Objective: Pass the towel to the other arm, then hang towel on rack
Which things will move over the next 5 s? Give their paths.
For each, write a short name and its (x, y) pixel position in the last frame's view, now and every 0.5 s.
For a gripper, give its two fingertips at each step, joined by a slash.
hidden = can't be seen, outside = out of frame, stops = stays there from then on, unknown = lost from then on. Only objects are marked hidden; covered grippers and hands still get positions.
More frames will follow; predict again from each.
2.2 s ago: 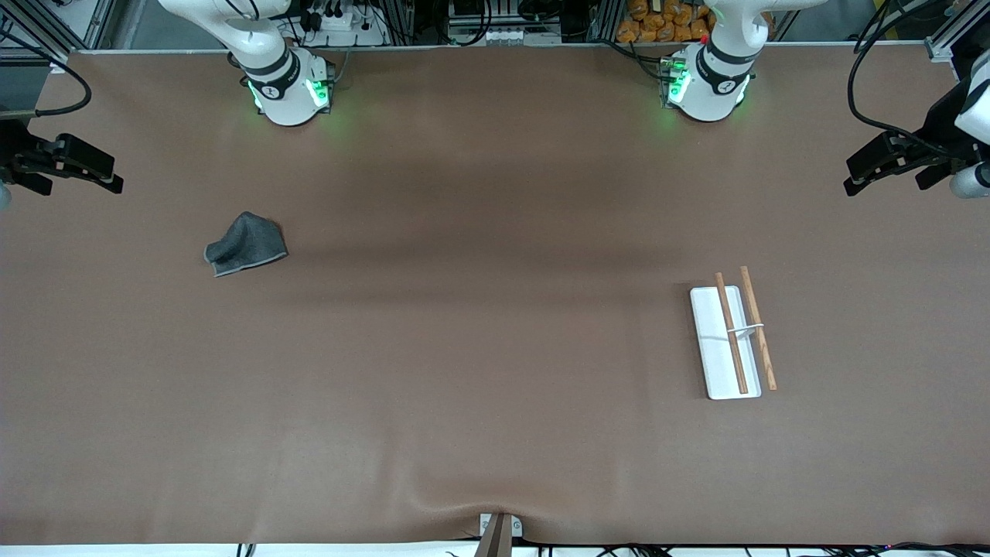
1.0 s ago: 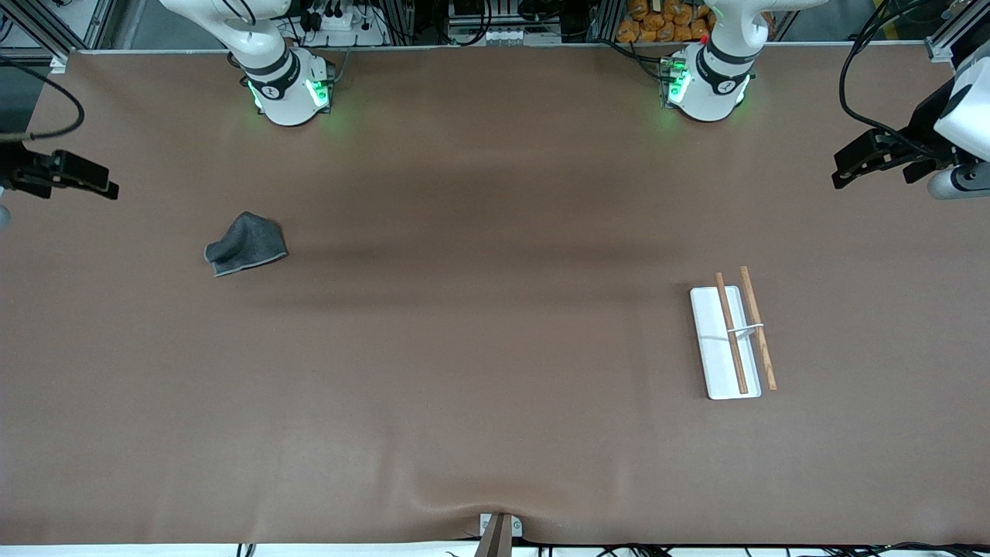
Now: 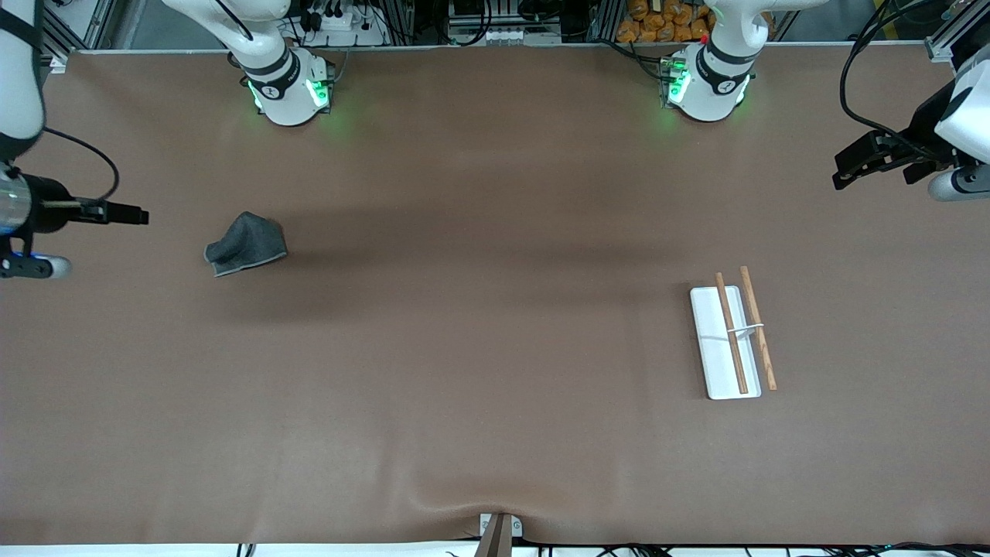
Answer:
grey and purple towel: (247, 244) (247, 244) (247, 244) (247, 244) (247, 244) (249, 243) (260, 239) (299, 239) (372, 227) (426, 239) (474, 258)
robot's right gripper: (94, 213)/(146, 218) (117, 228)/(162, 234) (151, 242)/(190, 249) (176, 252)/(205, 258) (194, 252)/(218, 258) (215, 252)/(216, 252) (229, 238)/(230, 238) (281, 222)/(281, 223) (351, 202)/(352, 203) (408, 186)/(409, 187) (469, 212)/(469, 213)

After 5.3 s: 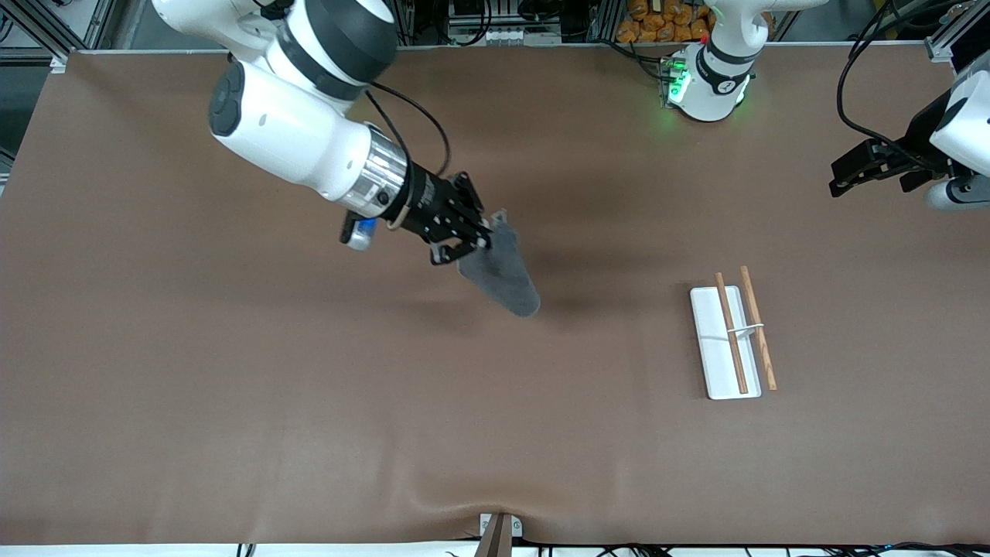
grey and purple towel: (501, 269) (523, 279) (545, 289) (542, 287) (544, 291) stops
robot's left gripper: (834, 192)/(899, 187) (822, 205)/(885, 201) (742, 278)/(796, 276) (668, 300)/(712, 286) (625, 318)/(659, 295) (606, 340)/(628, 305) (588, 368)/(597, 325) (566, 371)/(572, 326) (553, 369)/(558, 327) (549, 359)/(551, 343) (550, 355)/(550, 353)
robot's right gripper: (495, 241)/(495, 242) (531, 269)/(531, 270) (539, 263)/(539, 265) (539, 264)/(539, 265) (540, 266)/(540, 268) stops

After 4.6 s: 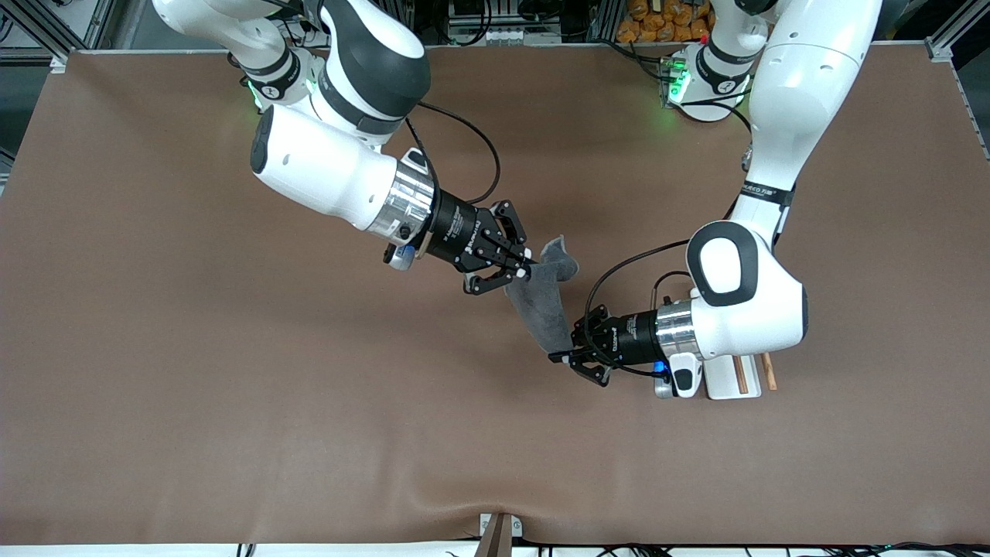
grey and purple towel: (543, 296) (548, 301) (584, 336) (665, 415) (694, 394) (717, 353) (730, 337) (733, 339) (731, 338) (735, 337) (742, 336)
robot's left gripper: (549, 358)/(551, 345) (551, 357)/(552, 355) (602, 380)/(602, 378) (650, 390)/(651, 388) (693, 372)/(694, 372) (728, 360)/(729, 360) (751, 339)/(752, 339) (753, 336)/(754, 335) (745, 334)/(746, 333) (749, 331)/(750, 330) (774, 331)/(775, 331)
robot's right gripper: (541, 272)/(541, 274) (542, 272)/(541, 273) (543, 263)/(536, 283) (525, 219)/(514, 278) (449, 175)/(464, 228) (314, 170)/(350, 212) (206, 187)/(260, 210) (101, 220)/(159, 229) (61, 220)/(119, 218) (72, 211)/(133, 209) (71, 214)/(133, 212)

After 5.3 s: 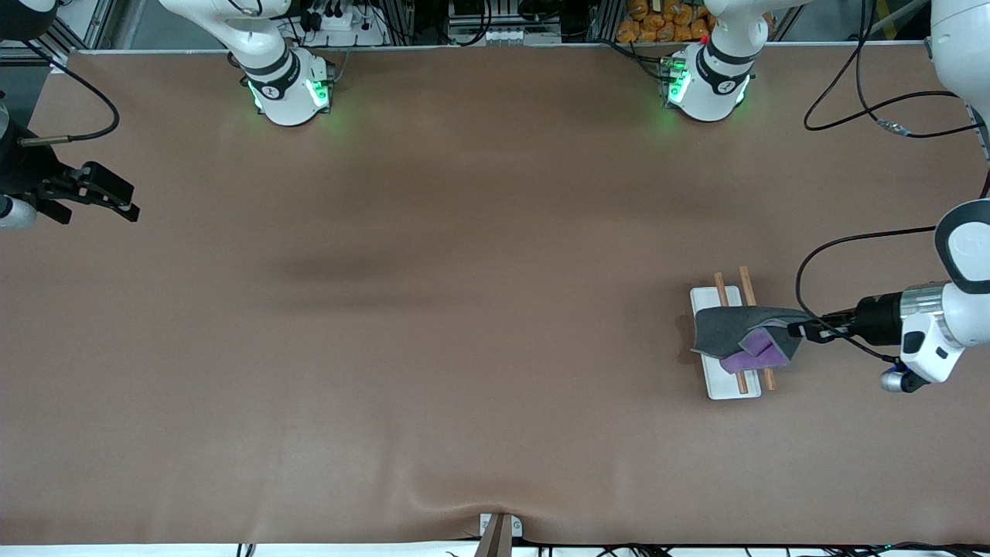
robot's left gripper: (790, 330)/(791, 330) (799, 330)/(800, 329) (799, 332)/(801, 330) (808, 338)/(825, 328) (824, 330)/(848, 320) (841, 310)/(886, 307) (825, 271)/(882, 269) (822, 254)/(884, 254) (831, 226)/(897, 227) (826, 214)/(893, 214) (833, 199)/(898, 195)

